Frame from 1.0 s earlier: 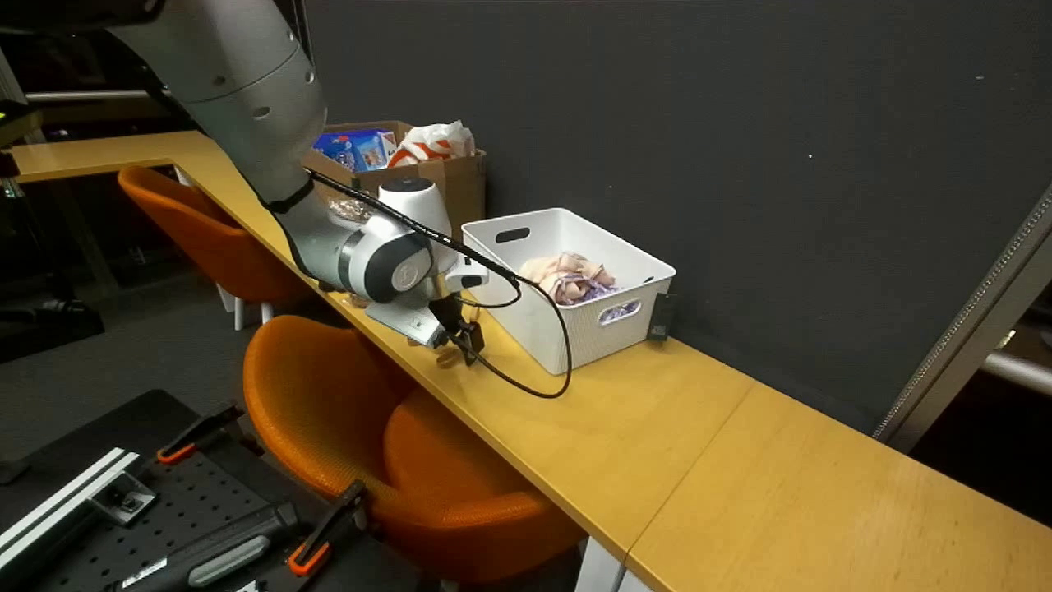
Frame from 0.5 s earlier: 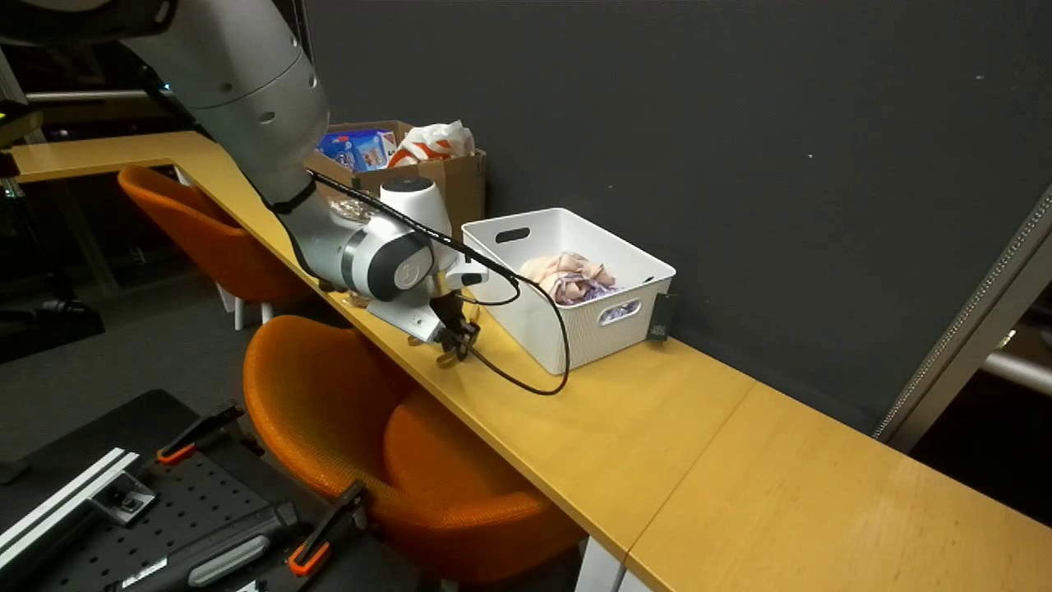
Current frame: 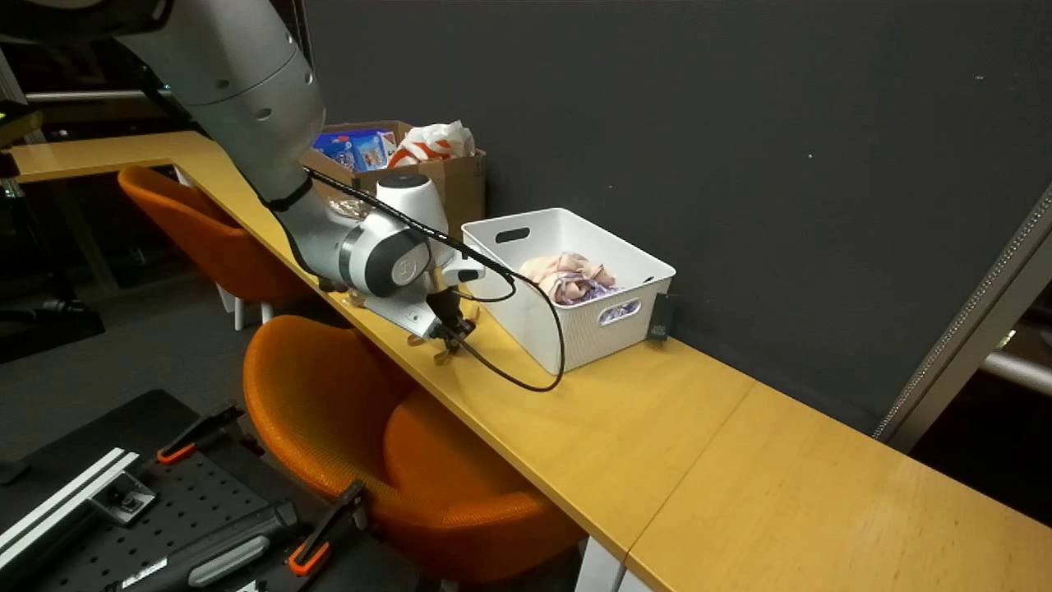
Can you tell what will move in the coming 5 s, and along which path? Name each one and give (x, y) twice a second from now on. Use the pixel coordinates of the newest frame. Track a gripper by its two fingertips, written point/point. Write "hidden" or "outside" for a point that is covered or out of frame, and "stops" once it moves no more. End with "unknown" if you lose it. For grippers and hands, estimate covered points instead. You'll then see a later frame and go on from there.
small brown wood chip: (416, 340) (417, 339) (418, 339) (415, 339) (413, 339) (417, 332) (431, 281) (408, 231) (386, 188) (369, 193) (359, 194)
small brown wood chip: (442, 357) (431, 335) (425, 333) (422, 336) (418, 335) (422, 327) (436, 278) (412, 228) (389, 185) (372, 189) (362, 191)
gripper: (453, 350)/(453, 350) (443, 322)/(442, 322) (438, 326)/(433, 323) (434, 339)/(420, 332) (421, 335)/(420, 334) (428, 327)/(427, 327) (439, 274)/(438, 273) (416, 200)/(415, 200) (400, 184)/(399, 184) (381, 186)/(380, 186) (367, 189)/(366, 189)

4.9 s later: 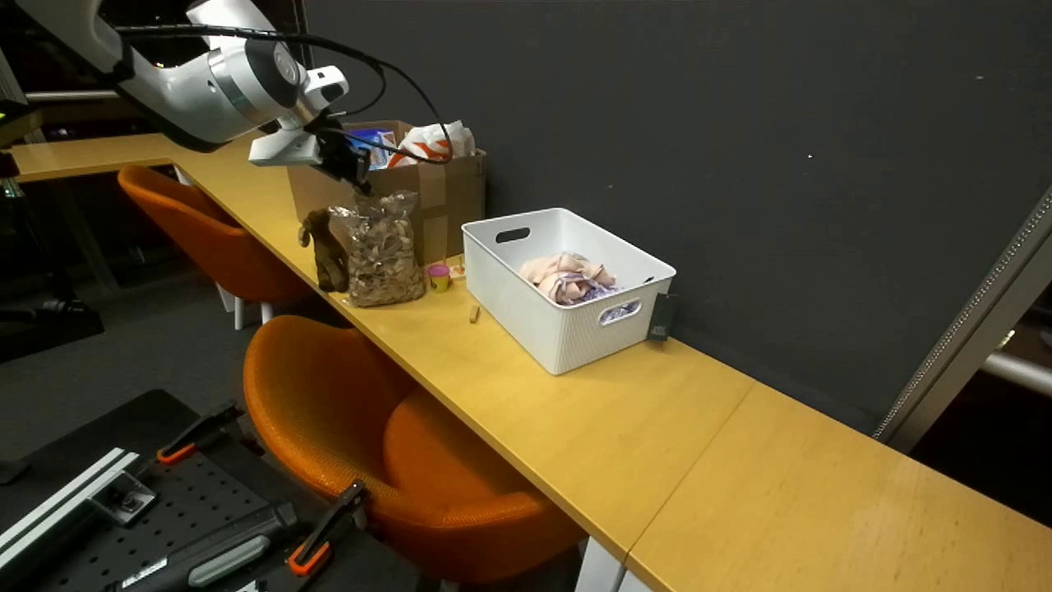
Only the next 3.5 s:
gripper: (368, 189)/(367, 189) (362, 189)/(361, 189) (376, 190)/(375, 190) (386, 194)/(385, 194) (389, 188)/(375, 190) (405, 174)/(372, 178) (416, 184)/(382, 183) (435, 221)/(402, 212)

